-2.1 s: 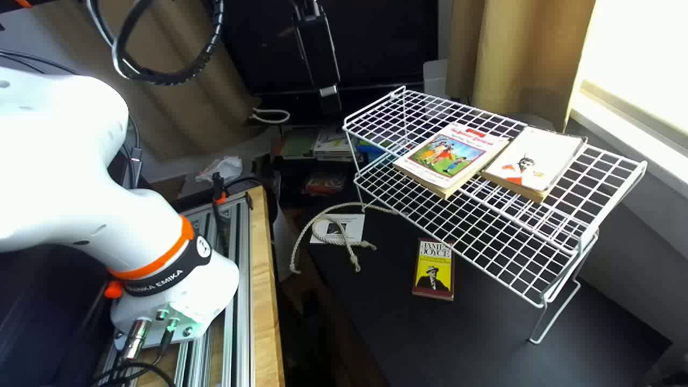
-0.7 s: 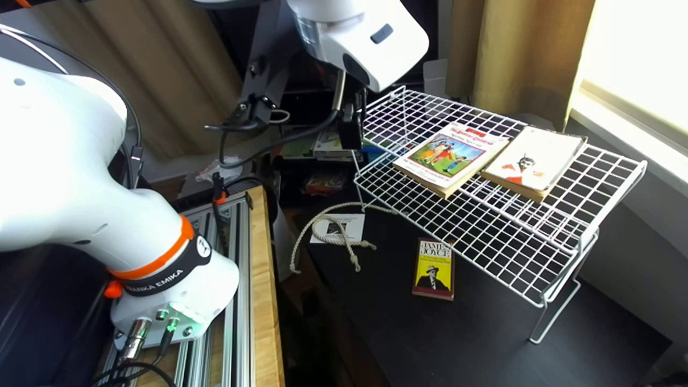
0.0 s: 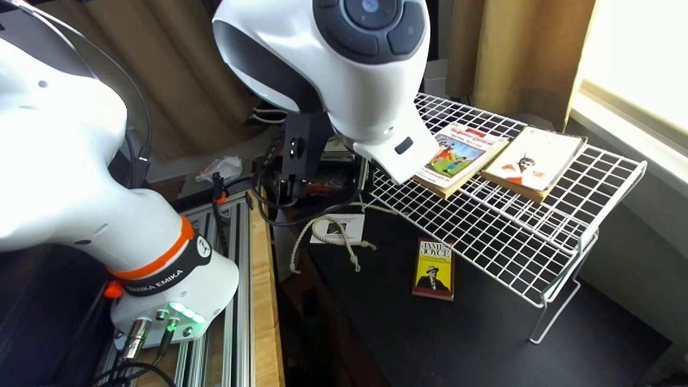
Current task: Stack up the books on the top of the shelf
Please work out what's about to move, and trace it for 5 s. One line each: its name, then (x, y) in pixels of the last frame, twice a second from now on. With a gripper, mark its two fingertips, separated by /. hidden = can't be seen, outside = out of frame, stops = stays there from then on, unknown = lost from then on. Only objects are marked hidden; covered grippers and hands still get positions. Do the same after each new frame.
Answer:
gripper: (364, 178)/(367, 131) (367, 183)/(368, 137) (380, 187)/(390, 141) (389, 191)/(402, 148) (405, 189)/(418, 148) (416, 186)/(426, 155) (422, 171)/(426, 161) (421, 174)/(427, 160) (423, 176)/(430, 161) (424, 174)/(430, 163) (424, 182)/(435, 161)

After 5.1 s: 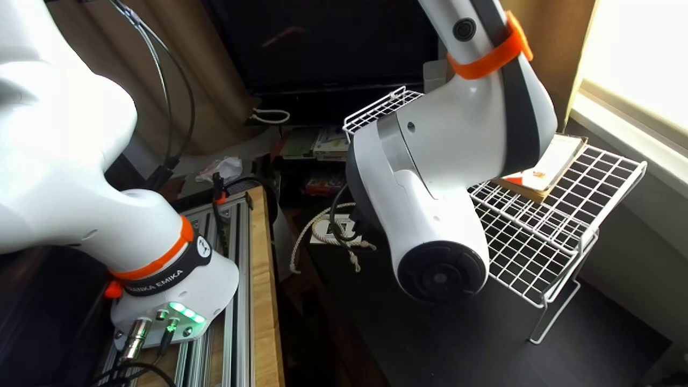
book with colorful illustrated cover: hidden hidden (454, 151) (464, 141) (484, 126) hidden hidden hidden hidden hidden hidden
gripper: (425, 182)/(435, 161) (427, 169)/(430, 164) (428, 160)/(430, 154) (437, 138)/(438, 132) (450, 132)/(451, 125) (473, 141)/(473, 133) (488, 144)/(487, 136) (488, 144)/(488, 137) (504, 146)/(503, 139) (508, 155)/(507, 148) (512, 165)/(512, 158)

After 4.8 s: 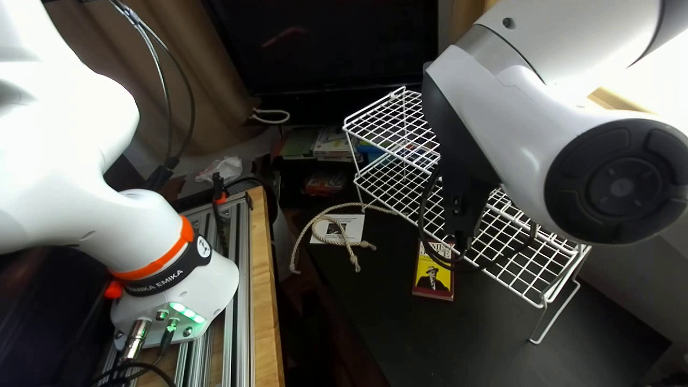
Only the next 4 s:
gripper: (509, 162)/(508, 155) (515, 166)/(515, 159) (513, 174)/(513, 166) (514, 202)/(518, 166) (514, 210)/(518, 158) (523, 200)/(518, 146) (544, 151)/(517, 106) (560, 116)/(514, 89) unknown

